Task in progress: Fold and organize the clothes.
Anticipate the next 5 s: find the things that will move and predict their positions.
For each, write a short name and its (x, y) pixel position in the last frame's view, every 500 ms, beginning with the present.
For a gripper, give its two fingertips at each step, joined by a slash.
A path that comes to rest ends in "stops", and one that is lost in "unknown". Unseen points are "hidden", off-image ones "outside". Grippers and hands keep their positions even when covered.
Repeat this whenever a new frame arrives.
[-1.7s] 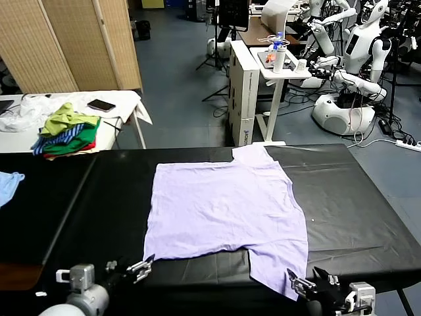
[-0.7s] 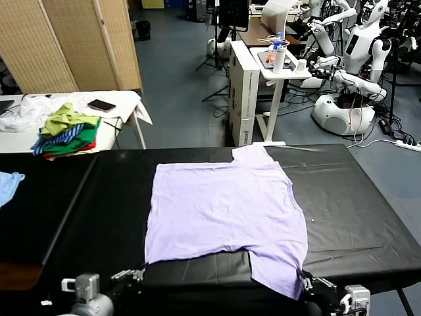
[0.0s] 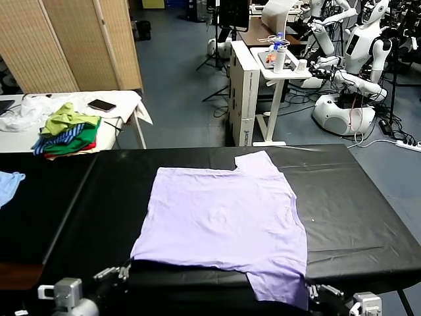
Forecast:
lavender T-shirt: (228, 224) (227, 215) (226, 206) (225, 198) (225, 198) (225, 199) (226, 199) (225, 201) (220, 213) (216, 224) (214, 229)
robot's left gripper: (134, 252)/(137, 252) (140, 224)/(142, 224) (153, 213)/(155, 214) (150, 214)/(152, 214) (135, 224)/(160, 225) (135, 233)/(161, 233) (137, 231)/(159, 231) (148, 233)/(150, 233) (132, 251)/(135, 252) (123, 272)/(126, 272) (109, 272)/(140, 272)
robot's right gripper: (297, 249)/(294, 249) (298, 207)/(295, 208) (287, 199)/(285, 199) (286, 204)/(278, 204) (303, 226)/(278, 229) (309, 234)/(283, 236) (307, 234)/(288, 235) (300, 238)/(298, 238) (300, 259)/(297, 260) (299, 263)/(293, 264) (308, 249)/(280, 257)

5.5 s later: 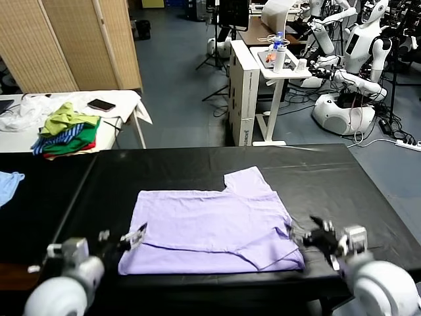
lavender T-shirt: (214, 229) (214, 229) (214, 229) (214, 229) (214, 229) (214, 229) (214, 228) (213, 228) (211, 234) (209, 242) (210, 245)
robot's left gripper: (126, 216)/(151, 215) (142, 183)/(165, 182) (136, 185)/(158, 184) (130, 193)/(152, 191) (136, 193)/(152, 192) (143, 192)/(148, 192) (142, 188)/(145, 188) (137, 191)/(141, 191) (132, 208)/(136, 209) (123, 225)/(127, 225) (122, 239)/(126, 240)
robot's right gripper: (305, 196)/(279, 201) (291, 176)/(268, 179) (277, 174)/(256, 177) (272, 176)/(253, 179) (269, 178)/(255, 180) (262, 178)/(260, 178) (267, 166)/(265, 166) (274, 179)/(272, 179) (280, 205)/(278, 205) (279, 222)/(277, 222) (283, 227)/(281, 228)

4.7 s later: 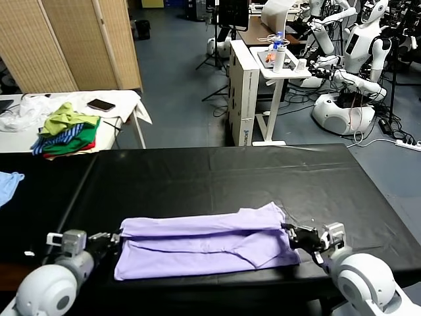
robot's left gripper: (123, 231)/(127, 231) (121, 242)/(125, 243) (122, 255)/(127, 255) (107, 251)/(136, 250) (117, 224)/(143, 221) (119, 229)/(145, 226) (124, 232)/(140, 230) (136, 226)/(138, 226) (135, 222)/(144, 221) (117, 236)/(142, 232) (120, 247)/(144, 241)
robot's right gripper: (280, 226)/(278, 227) (283, 228)/(281, 229) (280, 228)/(278, 229) (296, 216)/(271, 223) (294, 202)/(270, 204) (279, 203)/(257, 206) (275, 204)/(260, 206) (278, 204)/(276, 204) (287, 205)/(271, 207) (304, 205)/(278, 207) (306, 205)/(281, 206)

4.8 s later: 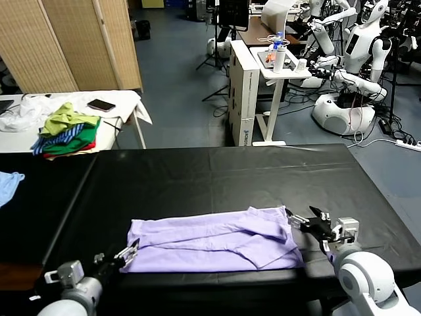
lavender T-shirt: (214, 242) (214, 242) (211, 242) (185, 239) (170, 237) (167, 236) (179, 237) stops
robot's left gripper: (118, 246)/(143, 240) (126, 245)/(148, 240) (139, 243)/(142, 242) (107, 230)/(110, 230) (71, 218)/(75, 218) (142, 223)/(145, 222) (186, 223)/(189, 222) (196, 224)/(199, 224) (198, 226)/(201, 225) (192, 223)/(213, 219) (151, 211)/(176, 211)
robot's right gripper: (307, 205)/(281, 207) (304, 204)/(278, 206) (301, 204)/(275, 206) (306, 204)/(281, 206) (305, 208)/(279, 209) (307, 217)/(281, 218) (305, 219)/(279, 219) (303, 219)/(277, 220) (298, 218)/(272, 220) (271, 211)/(248, 217) (227, 209)/(205, 219)

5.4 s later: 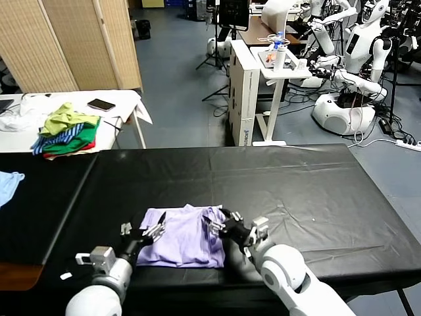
lavender T-shirt: (180, 238) (180, 238) (188, 236) (188, 236) (188, 236) (189, 236) (191, 236) (193, 238) (193, 238) (192, 238) (184, 237)
robot's left gripper: (142, 214)/(168, 214) (134, 215)/(161, 214) (129, 215)/(155, 214) (127, 216)/(153, 214) (126, 216)/(153, 215) (127, 218)/(153, 216) (127, 218)/(153, 216) (134, 224)/(158, 221) (146, 230)/(166, 225) (153, 231)/(171, 226) (155, 227)/(158, 226)
robot's right gripper: (217, 210)/(199, 218) (210, 217)/(208, 218) (221, 219)/(217, 220) (234, 227)/(211, 239) (219, 248)/(196, 265) (211, 256)/(201, 263) (218, 260)/(214, 263) (246, 246)/(221, 259) (264, 234)/(239, 242) (266, 231)/(240, 239) (268, 228)/(242, 236)

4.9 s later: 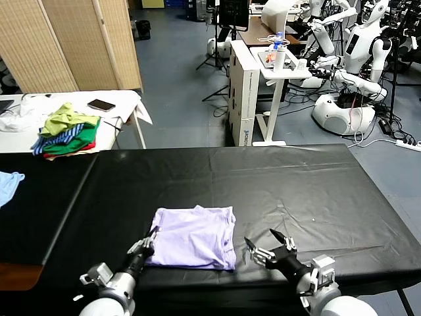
lavender T-shirt: (191, 238) (155, 232) (81, 217) (98, 217) (128, 223) (138, 228) (142, 231) (142, 231) (153, 231) (195, 226) (199, 226)
robot's left gripper: (158, 228)/(160, 227) (124, 218)/(127, 217) (53, 192)/(58, 193) (105, 200)/(109, 200) (163, 217)/(166, 216) (166, 214)/(187, 215) (148, 210)/(174, 211) (136, 207)/(162, 206) (127, 206)/(154, 204) (120, 207)/(148, 205) (117, 206)/(144, 203)
robot's right gripper: (266, 230)/(241, 238) (273, 224)/(247, 231) (271, 225)/(245, 231) (275, 229)/(249, 235) (273, 229)/(247, 235) (250, 228)/(226, 233) (206, 231)/(183, 239) (186, 237)/(166, 245) (185, 241)/(183, 242) (229, 222)/(227, 223) (249, 219)/(230, 227)

